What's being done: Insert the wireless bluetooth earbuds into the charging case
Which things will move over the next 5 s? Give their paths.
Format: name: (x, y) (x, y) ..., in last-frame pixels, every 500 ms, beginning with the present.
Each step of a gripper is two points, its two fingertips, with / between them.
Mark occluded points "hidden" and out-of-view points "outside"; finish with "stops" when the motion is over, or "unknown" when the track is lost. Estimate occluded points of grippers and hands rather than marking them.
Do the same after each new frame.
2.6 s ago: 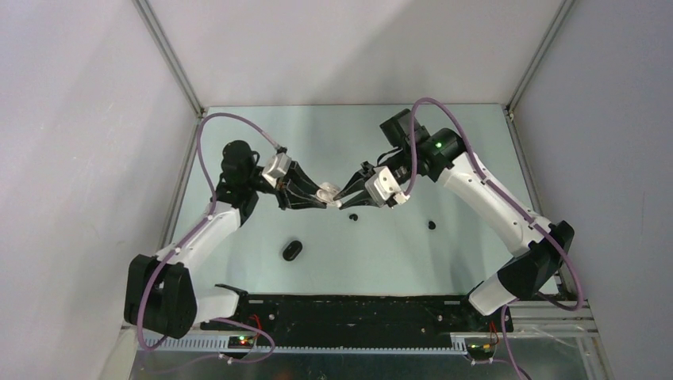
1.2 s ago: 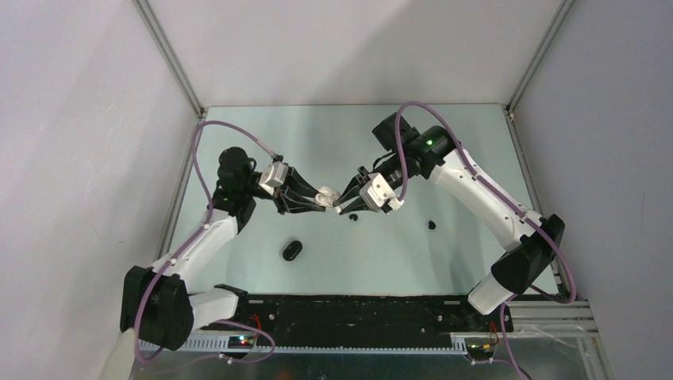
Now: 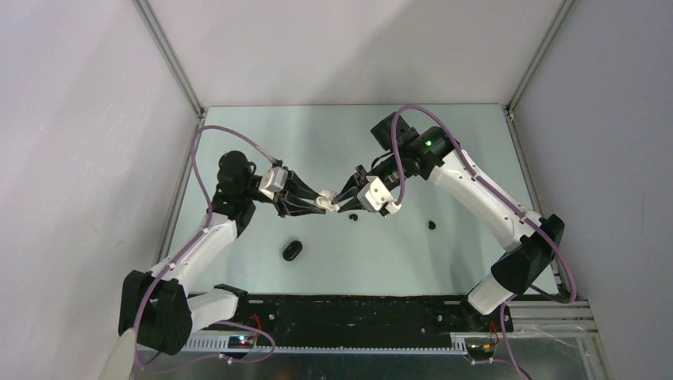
white charging case: (327, 200) (327, 203) (327, 203) (327, 202) (328, 199) (328, 196) (324, 183) (319, 171) (313, 186) (310, 194) (310, 194)
robot's left gripper: (328, 204)/(326, 210) (329, 206)/(327, 213) (329, 207)/(327, 213) (329, 206)/(327, 212) (327, 204)/(325, 210) (327, 200)/(326, 206) (323, 178)/(323, 183) (321, 167)/(323, 169) (314, 196)/(317, 195) (284, 193)/(300, 189) (268, 228)/(273, 243)
robot's right gripper: (336, 209)/(333, 205) (337, 211)/(333, 208) (337, 211)/(333, 208) (339, 213)/(331, 205) (344, 215)/(323, 192) (344, 204)/(328, 167) (337, 174)/(343, 142) (345, 162)/(358, 143) (386, 191)/(404, 182) (389, 190)/(407, 180) (386, 188)/(402, 174)

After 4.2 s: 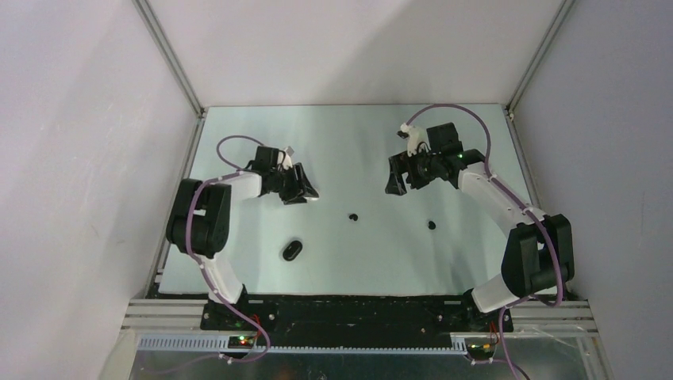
black charging case: (292, 250) (292, 250) (292, 250) (292, 250) hidden hidden (329, 262) (333, 258) stops
robot's left gripper: (307, 200)/(317, 195) (277, 193)/(291, 198) (271, 235)/(272, 253) (298, 228)/(295, 245) (307, 241)/(299, 258) (319, 246)/(307, 263) (331, 259)/(317, 271) (337, 250)/(333, 254) (315, 198)/(318, 209) (257, 191)/(272, 188) (249, 190)/(264, 185)
robot's right gripper: (387, 190)/(406, 181) (388, 191)/(405, 178) (386, 187)/(402, 173) (387, 190)/(404, 175) (386, 191)/(402, 176) (387, 194)/(403, 179) (390, 196)/(406, 182) (394, 197)/(410, 183) (374, 214)/(389, 200) (335, 259)/(350, 244) (324, 270)/(341, 254)

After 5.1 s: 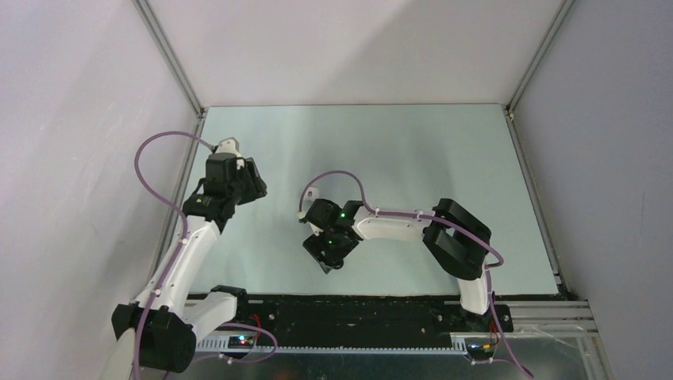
black charging case: (333, 258) (333, 257) (340, 203) (344, 157) (338, 155) (334, 155) (333, 159) (332, 162) (333, 162) (333, 161) (334, 155)
robot's left gripper: (248, 190)/(264, 185) (254, 191)/(269, 186) (295, 161)/(305, 160) (332, 152)/(338, 155) (341, 154)/(345, 156) (339, 156)/(341, 159) (332, 161)/(332, 165) stops
robot's right gripper: (326, 271)/(342, 256) (334, 265)/(341, 255) (351, 196)/(356, 184) (349, 159)/(354, 147) (343, 161)/(347, 148) (347, 165)/(359, 135) (342, 173)/(346, 156) (336, 163)/(336, 162) (339, 164)/(339, 162) (337, 170)/(339, 159) (338, 152)/(342, 143)

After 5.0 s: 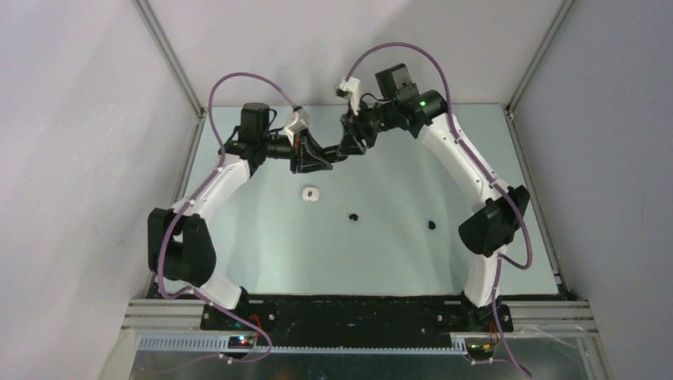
black charging case: (334, 154) (336, 160) (336, 159) (336, 156) (339, 151) (343, 145) (348, 137) (347, 134) (346, 133) stops
robot's left gripper: (334, 161)/(334, 167) (335, 165)/(334, 170) (334, 164)/(334, 169) (334, 161)/(334, 166) (334, 159)/(334, 163) (339, 141)/(339, 145) (343, 130)/(343, 137) stops
robot's right gripper: (338, 151)/(343, 142) (343, 142)/(348, 132) (337, 160)/(339, 148) (335, 160)/(337, 151) (337, 154)/(338, 150) (343, 145)/(344, 141) (347, 137)/(348, 133) (346, 135)/(347, 131) (345, 134)/(347, 130) (345, 135)/(346, 131) (346, 126)/(351, 120)

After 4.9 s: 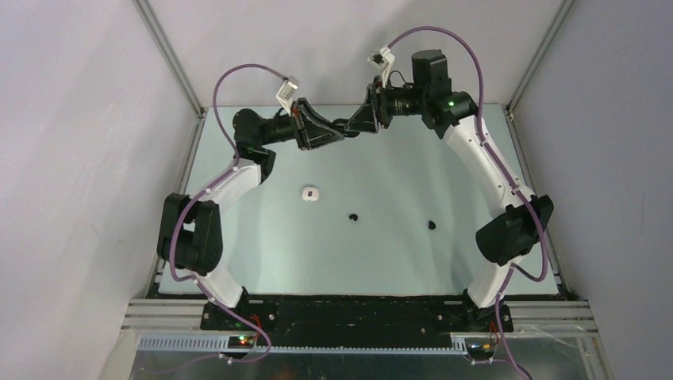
black charging case: (346, 128) (347, 130) (347, 132) (339, 129) (332, 131) (326, 133) (319, 135) (316, 137) (313, 140) (310, 142) (308, 143)
robot's left gripper: (345, 133)/(345, 136) (345, 136)/(345, 139) (344, 138)/(344, 141) (337, 135)/(338, 139) (330, 137)/(331, 141) (325, 139)/(326, 143) (317, 141)/(319, 145) (310, 145)/(312, 148) (309, 147)/(311, 150) stops
robot's right gripper: (346, 126)/(350, 120) (349, 119)/(355, 113) (347, 118)/(354, 110) (404, 152)/(412, 146) (432, 209)/(437, 208) (406, 214)/(411, 207) (369, 198)/(373, 192) (347, 206)/(351, 197) (350, 212)/(354, 203) (350, 216)/(354, 207) (351, 218)/(354, 209)

